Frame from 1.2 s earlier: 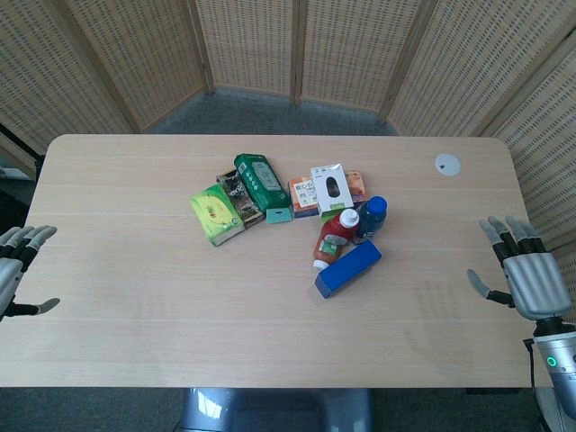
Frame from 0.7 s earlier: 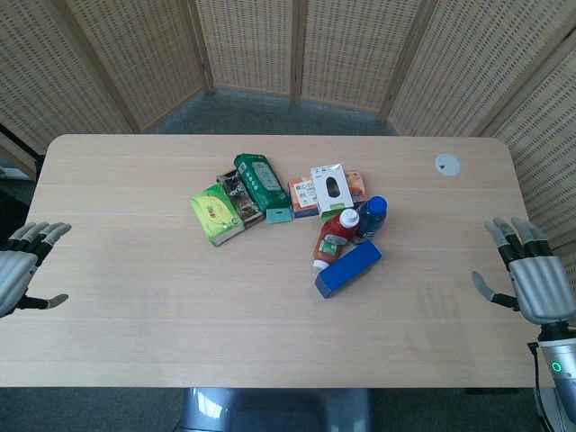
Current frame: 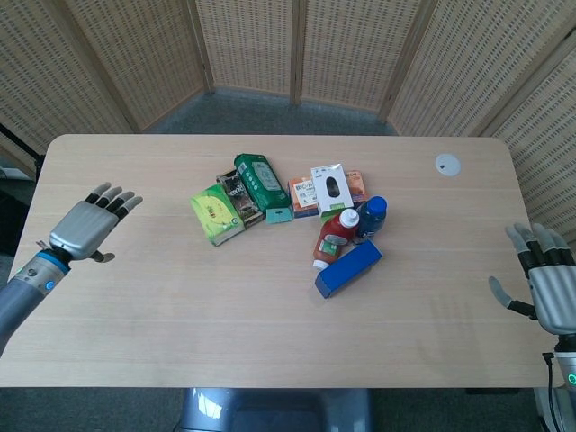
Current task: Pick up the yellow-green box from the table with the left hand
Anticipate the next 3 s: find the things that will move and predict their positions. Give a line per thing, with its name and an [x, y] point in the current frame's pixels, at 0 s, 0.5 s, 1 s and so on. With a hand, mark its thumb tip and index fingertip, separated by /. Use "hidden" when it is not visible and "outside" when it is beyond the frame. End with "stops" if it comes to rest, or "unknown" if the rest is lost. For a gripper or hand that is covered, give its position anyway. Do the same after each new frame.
yellow-green box: [217, 214] [217, 214] [217, 214] [220, 217] [224, 221] [212, 214] [197, 203]
left robot hand: [113, 257]/[141, 199] [160, 239]/[192, 190] [190, 237]/[220, 192] [209, 237]/[235, 199] [215, 237]/[234, 207] [200, 231]/[218, 195] [184, 221]/[203, 178]
right robot hand: [491, 277]/[507, 227] [513, 278]/[533, 229] [530, 282]/[554, 233] [544, 286]/[570, 237] [543, 286]/[570, 237] [528, 283]/[552, 235] [514, 282]/[535, 233]

